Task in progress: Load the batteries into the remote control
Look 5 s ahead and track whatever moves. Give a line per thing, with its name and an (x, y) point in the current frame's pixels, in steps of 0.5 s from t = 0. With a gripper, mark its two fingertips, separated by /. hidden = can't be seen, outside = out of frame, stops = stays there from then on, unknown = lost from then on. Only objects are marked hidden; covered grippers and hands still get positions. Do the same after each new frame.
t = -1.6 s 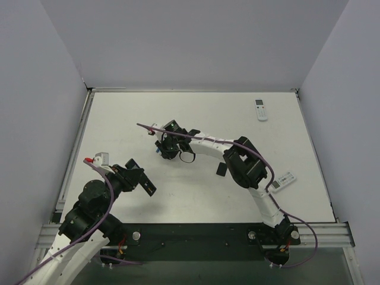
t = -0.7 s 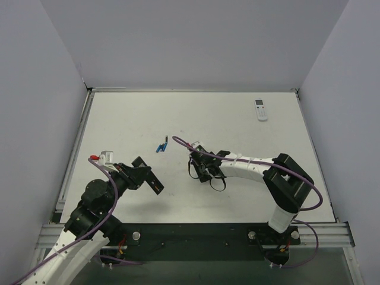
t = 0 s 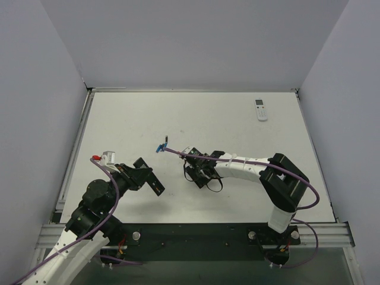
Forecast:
black remote control: (149, 176) (149, 176) (149, 176) (149, 177) (148, 178) (148, 178) (147, 179) (146, 179) (143, 179) (139, 180) (136, 180)
robot's left gripper: (148, 168)/(150, 168) (148, 168)/(151, 168) (148, 168)/(150, 168) (148, 168)/(150, 168) (148, 169)/(150, 169) (148, 170)/(150, 170) (149, 172)/(151, 172) (147, 170)/(149, 171) (145, 169)/(147, 170) (139, 170)/(142, 170) (135, 171)/(137, 171)
robot's right gripper: (200, 184)/(206, 179) (206, 186)/(212, 180) (206, 185)/(213, 179) (196, 182)/(203, 176) (196, 182)/(200, 178) (199, 182)/(200, 179) (199, 182)/(198, 179) (200, 183)/(199, 175) (197, 173)/(203, 160) (196, 172)/(210, 171) (198, 177)/(209, 182)

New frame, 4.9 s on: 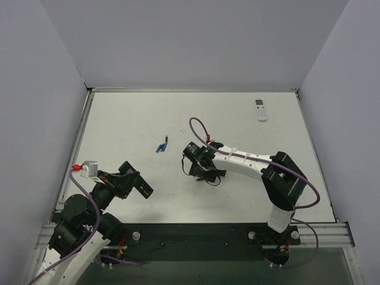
black remote control: (136, 180) (136, 180) (136, 181) (139, 181) (144, 181) (149, 181) (151, 181) (155, 180) (159, 178) stops
black and red battery: (199, 179) (196, 180) (193, 180) (191, 180) hidden hidden hidden hidden hidden hidden hidden
robot's left gripper: (135, 170)/(138, 171) (133, 172)/(136, 172) (133, 172)/(136, 172) (139, 173)/(142, 173) (145, 173)/(147, 173) (147, 172)/(149, 172) (149, 172)/(151, 172) (154, 173)/(156, 173) (159, 168)/(160, 168) stops
robot's right gripper: (196, 176)/(208, 179) (199, 177)/(208, 182) (199, 178)/(203, 181) (189, 176)/(192, 176) (190, 183)/(196, 178) (193, 186)/(198, 183) (192, 183)/(196, 180) (201, 185)/(203, 183) (188, 180)/(189, 178) (180, 186)/(181, 184) (176, 186)/(177, 184)

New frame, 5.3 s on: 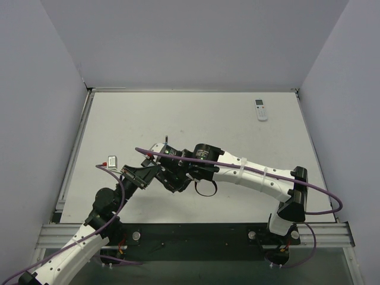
robot's right gripper: (175, 187)/(177, 185) (174, 185)/(177, 183) (173, 186)/(177, 181) (168, 183)/(175, 174) (185, 193)/(189, 177) (182, 191)/(184, 178) (179, 192)/(181, 180) (179, 191)/(180, 180) (178, 190)/(179, 180) (177, 189)/(179, 180) (179, 186)/(181, 177)

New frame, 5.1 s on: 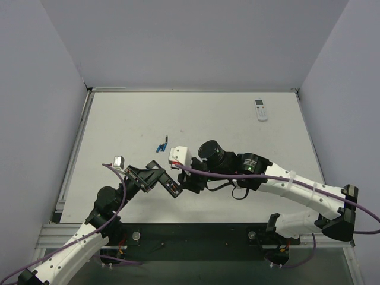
robot's right gripper: (179, 186)/(181, 177) (177, 194)/(178, 184) (177, 193)/(178, 184) (176, 195)/(177, 186) (179, 194)/(181, 185) (178, 187)/(181, 182) (177, 192)/(180, 189) (174, 193)/(177, 190) stops

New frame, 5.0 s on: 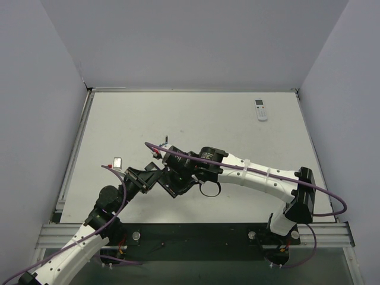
robot's right gripper: (175, 191)/(177, 189) (175, 188)/(177, 186) (174, 186)/(175, 184) (173, 186)/(175, 184) (174, 186)/(176, 184) (174, 188)/(177, 184) (173, 188)/(180, 181) (173, 186)/(182, 178) (172, 186)/(177, 181) stops

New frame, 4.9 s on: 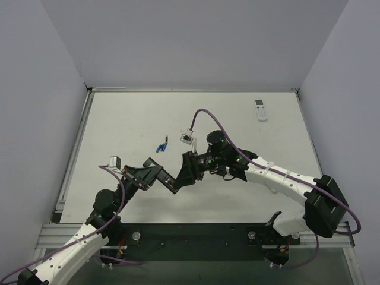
robot's right gripper: (173, 186)/(177, 183) (174, 185)/(176, 183) (173, 184)/(174, 183) (170, 181)/(171, 181) (170, 179)/(174, 176) (203, 164)/(223, 159) (219, 171)/(241, 172) (215, 171)/(231, 174) (218, 171)/(226, 172) (204, 172)/(212, 169) (183, 188)/(187, 180)

